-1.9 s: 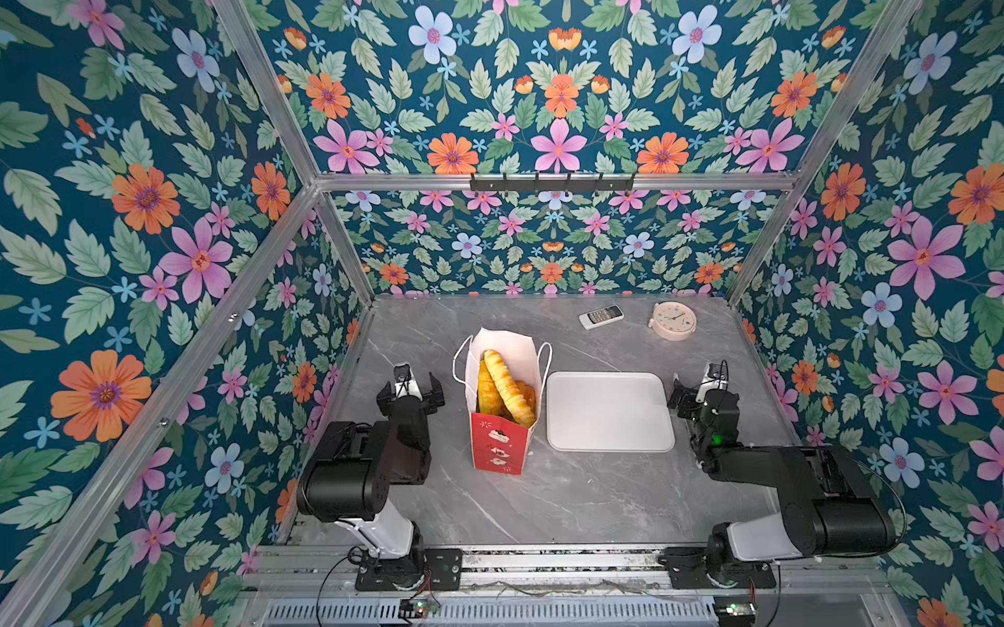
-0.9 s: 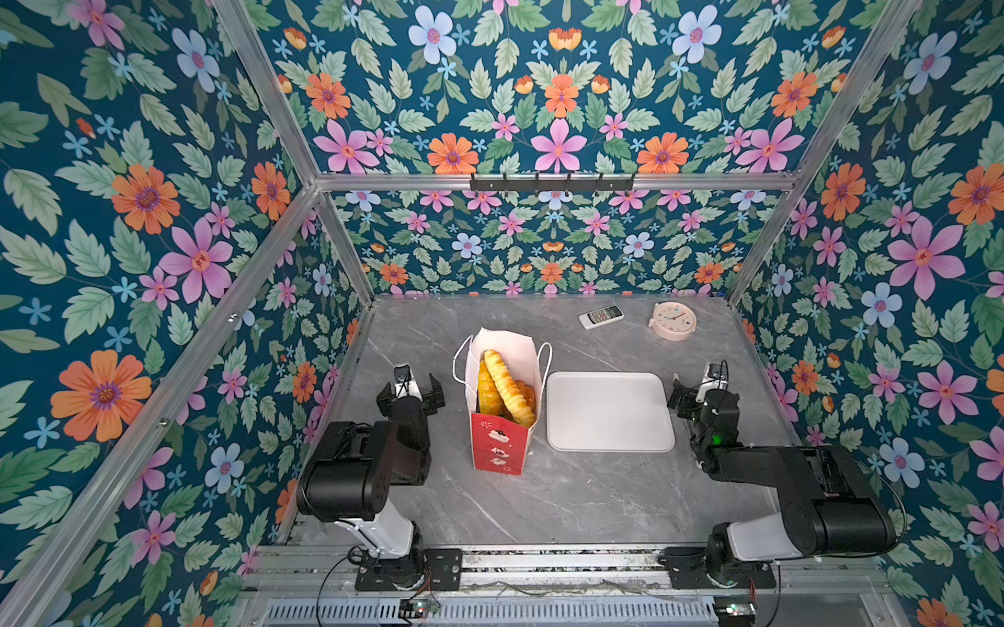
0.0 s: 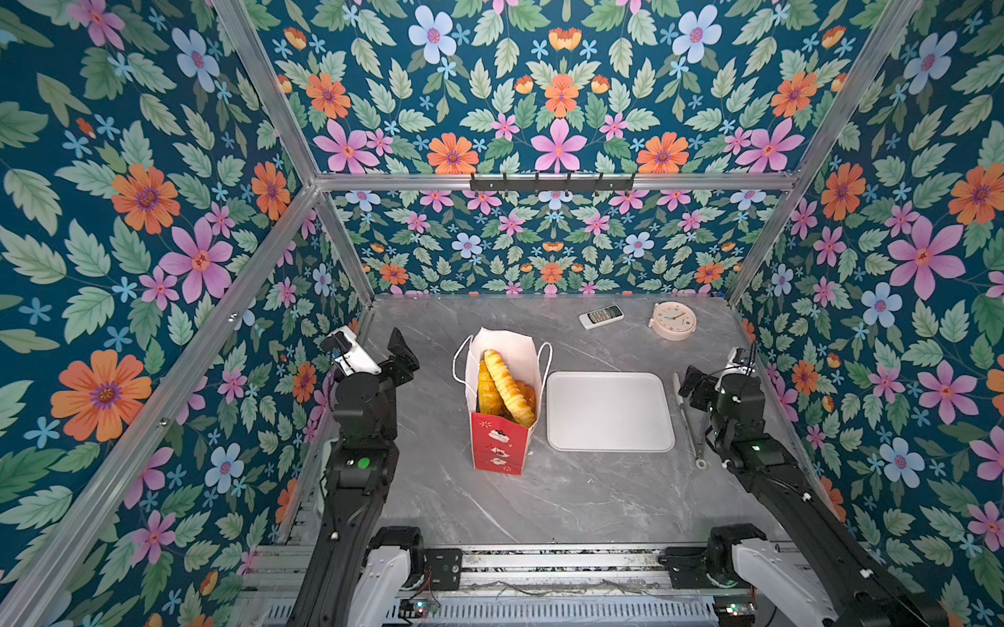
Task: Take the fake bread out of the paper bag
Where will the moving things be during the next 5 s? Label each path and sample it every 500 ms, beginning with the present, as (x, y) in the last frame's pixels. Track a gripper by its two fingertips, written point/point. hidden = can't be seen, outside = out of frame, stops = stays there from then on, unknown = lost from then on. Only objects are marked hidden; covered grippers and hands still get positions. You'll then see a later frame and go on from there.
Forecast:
red and white paper bag: (502, 401) (502, 401) (502, 401) (502, 401) (501, 400) (494, 394) (487, 376) (498, 371) (511, 376) (516, 380) (516, 384)
long ridged bread: (508, 387) (508, 387) (508, 387) (508, 387) (507, 387) (501, 384) (497, 363) (510, 358) (524, 366) (529, 371) (533, 378)
robot's left gripper: (363, 347)/(396, 332) (434, 380)/(462, 381) (444, 381)/(470, 381) (458, 368)/(477, 368) (463, 365)/(474, 365) (468, 355)/(468, 355) (469, 321)/(469, 321) (499, 329)/(499, 329) (519, 337)/(519, 337) (522, 342)/(522, 342) (531, 350)/(531, 350)
robot's right gripper: (689, 369)/(731, 383) (680, 394)/(719, 410) (679, 400)/(719, 417) (678, 403)/(717, 420) (677, 404)/(716, 420) (677, 402)/(717, 419) (684, 399)/(725, 416) (682, 418)/(721, 435) (680, 423)/(714, 436) (694, 427)/(705, 431) (639, 420)/(647, 420)

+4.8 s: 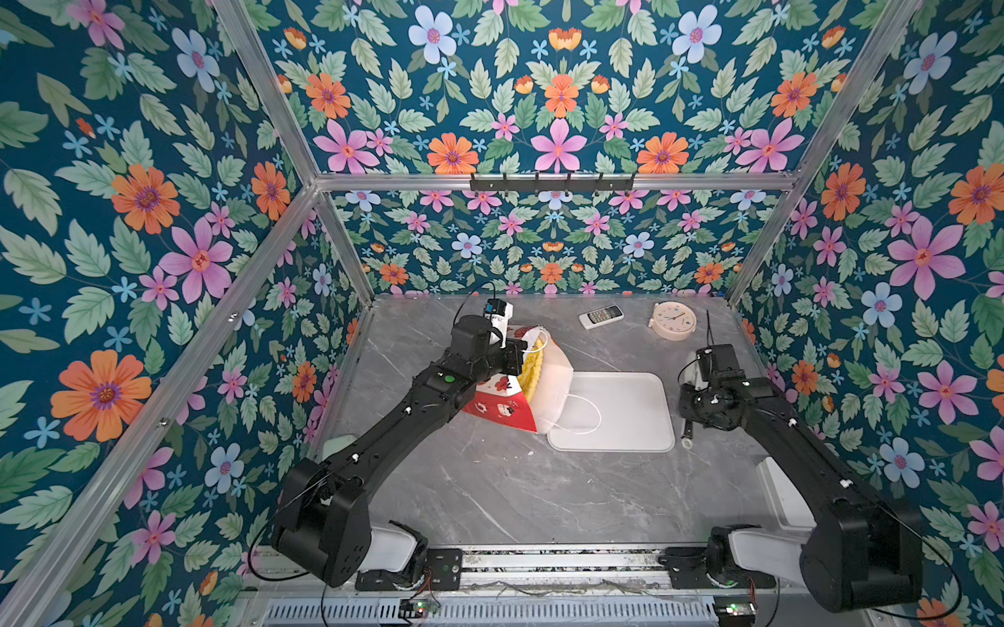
red and white paper bag: (519, 382) (511, 387) (507, 390) (506, 390) (505, 392) (505, 392) (504, 390) (503, 388) stops
long ridged bread: (532, 373) (534, 386) (535, 393) (534, 393) (533, 393) (533, 393) (534, 391) (534, 388) stops
metal tongs with white tips: (692, 404) (636, 438) (596, 454) (589, 438) (585, 424) (579, 418) (578, 417) (579, 416) (581, 415) (583, 415) (616, 416)
robot's left gripper: (526, 345)/(526, 345) (536, 360)/(536, 360) (537, 375)/(537, 375) (537, 375)/(537, 375) (537, 376)/(537, 376) (538, 375)/(538, 375) (535, 371)/(535, 371) (537, 367)/(537, 367) (537, 367)/(537, 367) (536, 367)/(536, 367) (530, 359)/(530, 359)
robot's right gripper: (682, 409)/(690, 411) (611, 454)/(619, 451) (593, 471)/(603, 467) (589, 450)/(601, 446) (580, 433)/(593, 429) (573, 429)/(586, 425) (579, 427)/(586, 425) (581, 433)/(591, 429) (575, 426)/(586, 423) (577, 426)/(583, 425) (612, 431)/(619, 429)

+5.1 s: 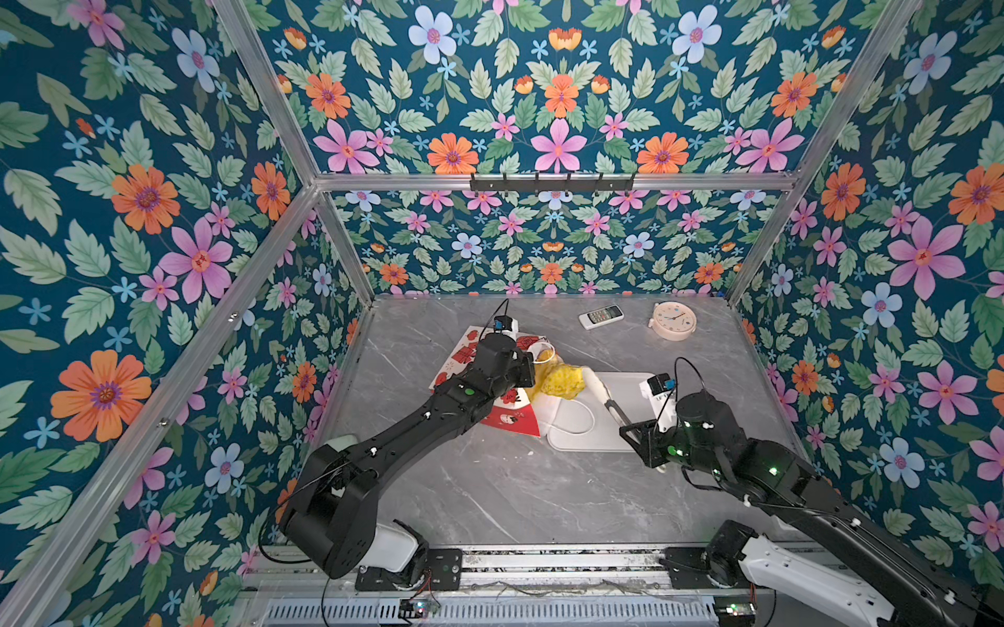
golden croissant: (560, 381) (640, 384) hidden (659, 378) (643, 385) (632, 393) (628, 400) (627, 395) stops
metal tongs with white tips: (621, 415) (676, 417) (670, 410) (666, 408) (651, 413) (640, 419) (635, 424) (638, 422) (624, 418) (582, 417) (559, 415)
robot's right gripper: (620, 432)/(627, 429) (671, 426)/(681, 424) (672, 415)/(682, 412) (674, 412)/(684, 409) (647, 422)/(656, 419) (624, 443)/(636, 440) (619, 438)/(635, 435) (632, 444)/(645, 444) (628, 424)/(643, 423) (571, 428)/(585, 425) (555, 425)/(569, 422)

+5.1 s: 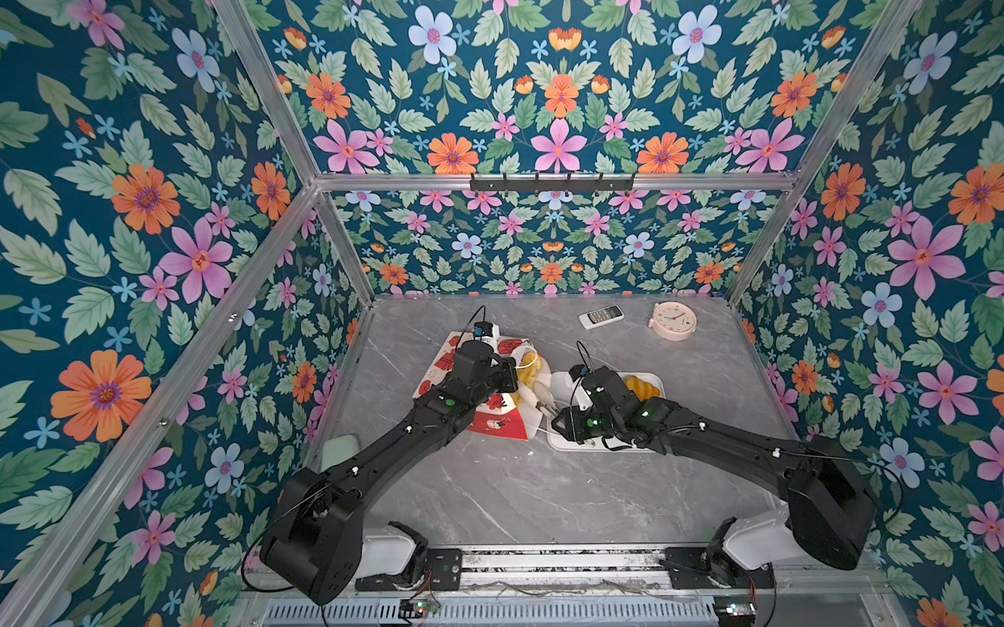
long ridged bread: (524, 381) (532, 383) (553, 379) (618, 368) (660, 382) (656, 393) (635, 413) (624, 421) (616, 426) stops
metal tongs with white tips: (557, 414) (566, 415) (587, 412) (645, 408) (671, 431) (649, 438) (636, 450) (626, 454) (621, 457) (616, 458) (608, 459)
robot's right gripper: (553, 425)/(567, 422) (552, 420)/(559, 418) (580, 422)/(588, 421) (645, 421)/(655, 420) (670, 437)/(681, 434) (662, 444)/(672, 440) (638, 464)/(649, 458) (616, 475)/(634, 468) (614, 469)/(634, 464) (605, 477)/(626, 472) (600, 466)/(616, 462)

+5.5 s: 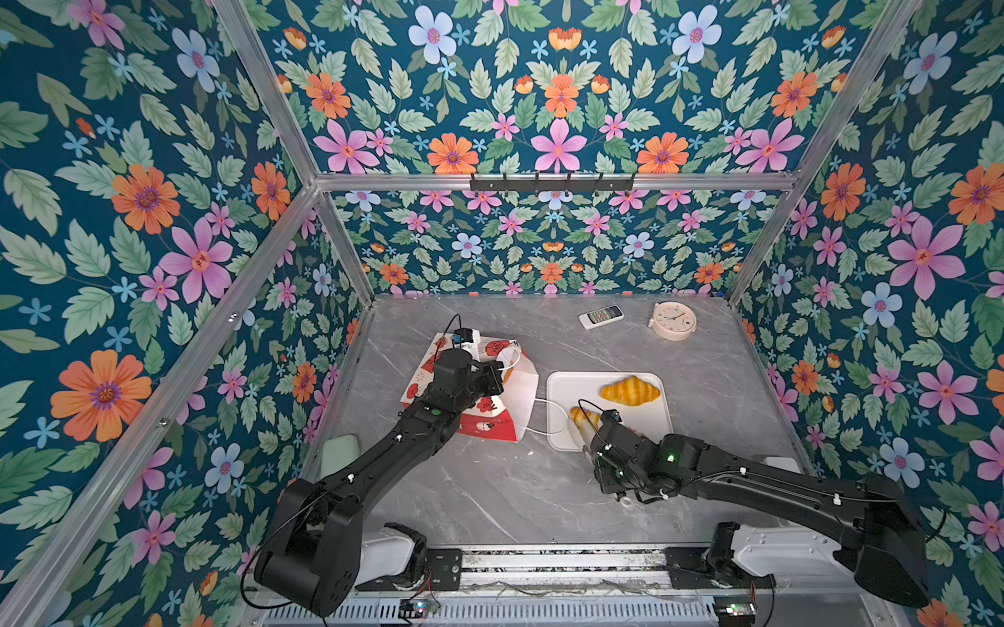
long ridged bread: (610, 428) (622, 427) (632, 426) (632, 426) (630, 426) (629, 425) (629, 425) hidden hidden hidden hidden
triangular bread piece: (496, 384) (496, 384) (496, 384) (496, 384) (496, 384) (497, 385) (498, 389) (499, 390) hidden hidden (545, 393)
metal tongs with white tips: (604, 459) (624, 458) (647, 461) (675, 473) (679, 473) (659, 455) (585, 442) (547, 423) (535, 412) (557, 415) (591, 419)
robot's right gripper: (596, 474)/(611, 472) (620, 472)/(635, 470) (627, 469)/(643, 468) (666, 486)/(682, 490) (670, 485)/(686, 489) (656, 464)/(675, 466) (561, 446)/(577, 442) (540, 428)/(556, 425) (531, 419)/(543, 418) (541, 418)/(550, 417) (589, 431)/(597, 430)

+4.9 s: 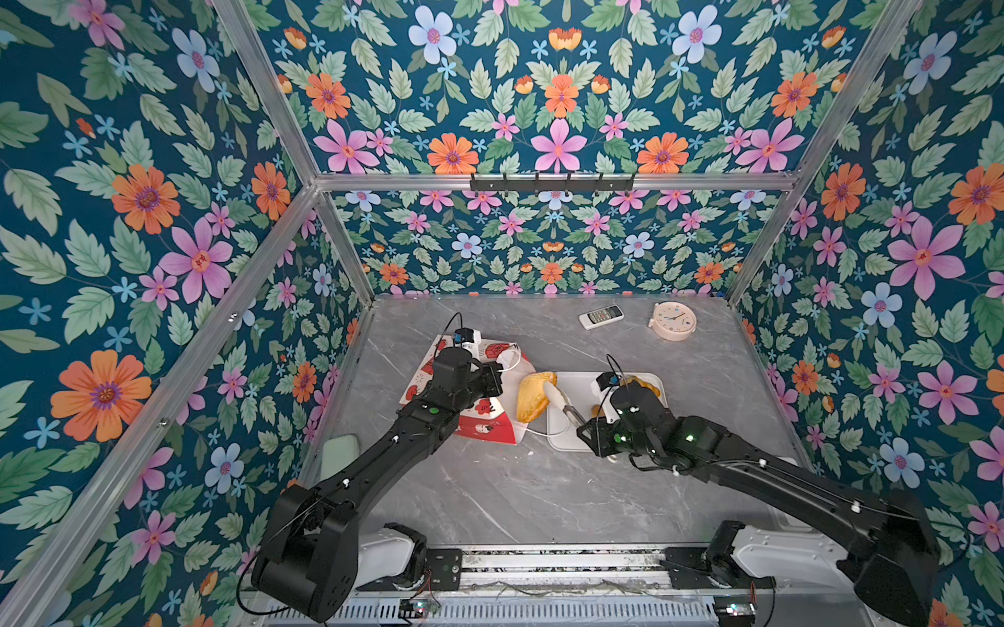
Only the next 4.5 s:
triangular bread piece: (533, 395) (584, 383) (590, 375) (580, 376) (573, 390) (576, 399) (576, 400) (576, 400) hidden hidden
metal tongs with white tips: (580, 420) (625, 413) (625, 412) (614, 417) (610, 434) (619, 442) (587, 446) (549, 447) (545, 437) (541, 428)
robot's right gripper: (578, 432)/(586, 431) (622, 427)/(632, 424) (620, 406)/(629, 401) (607, 422)/(615, 415) (603, 453)/(616, 442) (603, 459)/(616, 448) (600, 449)/(614, 440) (543, 458)/(554, 451) (535, 442)/(547, 436) (531, 434)/(545, 430)

